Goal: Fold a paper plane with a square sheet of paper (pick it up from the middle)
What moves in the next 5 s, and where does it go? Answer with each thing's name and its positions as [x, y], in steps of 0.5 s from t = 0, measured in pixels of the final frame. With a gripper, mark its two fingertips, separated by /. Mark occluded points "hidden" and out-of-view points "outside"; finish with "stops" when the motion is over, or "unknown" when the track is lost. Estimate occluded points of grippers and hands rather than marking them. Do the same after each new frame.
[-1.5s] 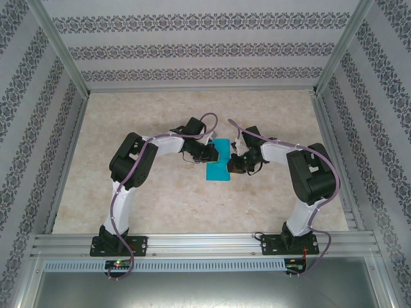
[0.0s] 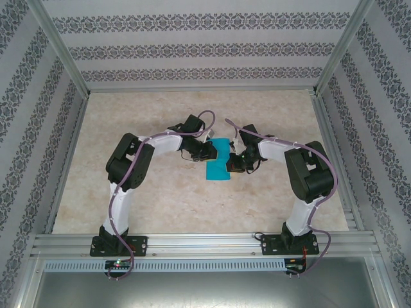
robot's right gripper: [228, 171]/[228, 171] [228, 171]/[228, 171] [228, 171]/[229, 171] [229, 170]/[232, 171] [228, 171]/[229, 171] [223, 176]/[224, 177] [223, 174]/[224, 174] [224, 174]/[225, 175] [224, 175]/[225, 175] [226, 179]/[227, 179] [221, 164]/[222, 165]

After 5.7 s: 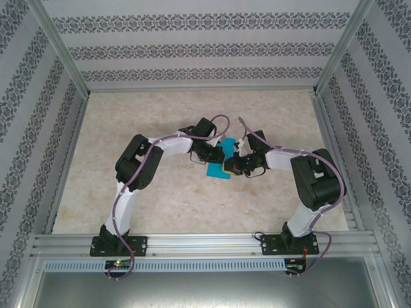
teal sheet of paper: [221, 158] [221, 158] [221, 157] [219, 157] [214, 156] [209, 153] [207, 153] [207, 153] [207, 153] [206, 151] [204, 149]
robot's left gripper: [221, 163]/[222, 164] [221, 163]/[222, 163] [220, 163]/[222, 163] [219, 163]/[221, 163] [213, 159]/[215, 159] [209, 157]/[212, 157] [200, 153]/[206, 152] [194, 157]/[201, 156] [189, 159]/[197, 157] [190, 152]/[198, 148] [195, 143]/[201, 138]
robot's right gripper: [223, 170]/[223, 170] [222, 169]/[222, 169] [223, 170]/[223, 171] [227, 175]/[227, 176] [229, 180]/[230, 180] [223, 156]/[227, 157] [217, 150]/[222, 152] [212, 153]/[216, 154] [209, 156]/[209, 156] [206, 149]/[206, 149] [205, 147]/[205, 147]

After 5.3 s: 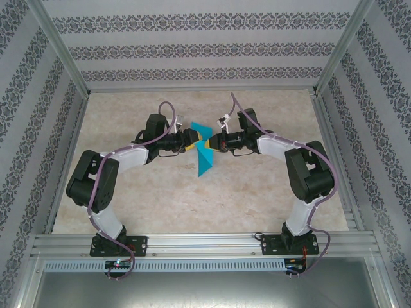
teal sheet of paper: [203, 147] [203, 147] [204, 147] [204, 146] [205, 145] [204, 144] [204, 143] [204, 146] [205, 149] [205, 153] [216, 154]
robot's left gripper: [197, 143]/[201, 138] [200, 144]/[203, 141] [201, 144]/[202, 143] [202, 143]/[202, 143] [203, 141]/[203, 140] [203, 141]/[204, 140] [202, 143]/[204, 141] [202, 146]/[204, 143] [202, 155]/[204, 152] [201, 158]/[204, 156] [198, 155]/[205, 151]
robot's right gripper: [205, 146]/[205, 146] [206, 142]/[206, 142] [206, 144]/[207, 144] [214, 145]/[218, 149] [210, 150]/[214, 157] [208, 145]/[209, 151] [209, 148]/[209, 151] [209, 150]/[211, 154] [211, 152]/[212, 156] [212, 156]/[213, 158] [225, 155]/[225, 155]

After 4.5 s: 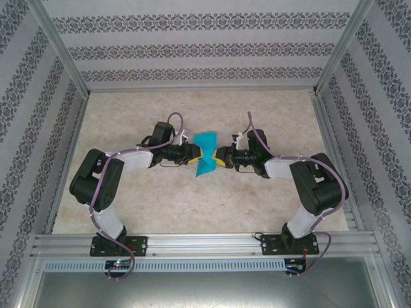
teal sheet of paper: [205, 153] [216, 154] [234, 159] [221, 165] [211, 169] stops
robot's left gripper: [201, 158]/[204, 156] [198, 155]/[205, 151] [188, 151]/[197, 147] [171, 165]/[180, 159] [166, 171]/[176, 165] [171, 173]/[180, 168] [200, 167]/[206, 165] [201, 170]/[207, 169] stops
robot's right gripper: [212, 156]/[213, 158] [225, 155]/[225, 155] [245, 160]/[245, 160] [219, 169]/[221, 168] [200, 181]/[207, 178] [208, 167]/[216, 167] [224, 175]/[233, 177] [221, 179]/[230, 181] [219, 180]/[226, 182] [220, 182]/[227, 183] [218, 182]/[223, 184]

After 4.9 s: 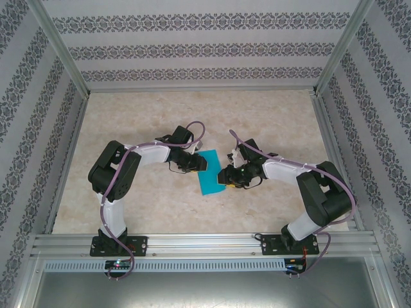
robot's left gripper: [200, 170]/[206, 170] [201, 170]/[206, 170] [201, 170]/[206, 170] [201, 170]/[206, 170] [200, 170]/[206, 169] [201, 168]/[205, 166] [201, 161]/[205, 160] [200, 164]/[204, 163] stops
robot's right gripper: [218, 183]/[224, 184] [217, 180]/[219, 181] [212, 178]/[213, 179] [206, 175]/[207, 175] [206, 174]/[207, 175] [207, 177]/[208, 177] [207, 177]/[208, 177] stops

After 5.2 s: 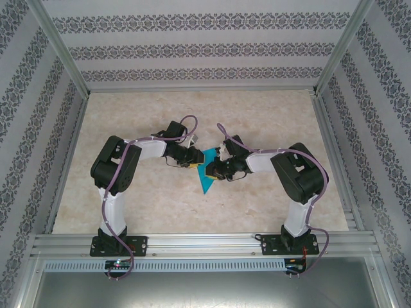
robot's left gripper: [200, 165]/[204, 163] [200, 164]/[205, 163] [194, 160]/[200, 159] [190, 178]/[197, 175] [197, 180]/[202, 178] [201, 175]/[205, 174] [201, 175]/[203, 175] [200, 175]/[201, 175] [201, 174]/[202, 173] [203, 171]/[203, 171] [205, 170]/[205, 170]
robot's right gripper: [205, 175]/[207, 176] [204, 174]/[206, 175] [201, 172]/[206, 175] [201, 172]/[206, 175] [205, 175]/[207, 176] [206, 176]/[207, 176] [206, 176]/[207, 177] [206, 173]/[208, 174] [211, 175]/[214, 176] [214, 176]/[217, 177] [215, 178]/[218, 178]

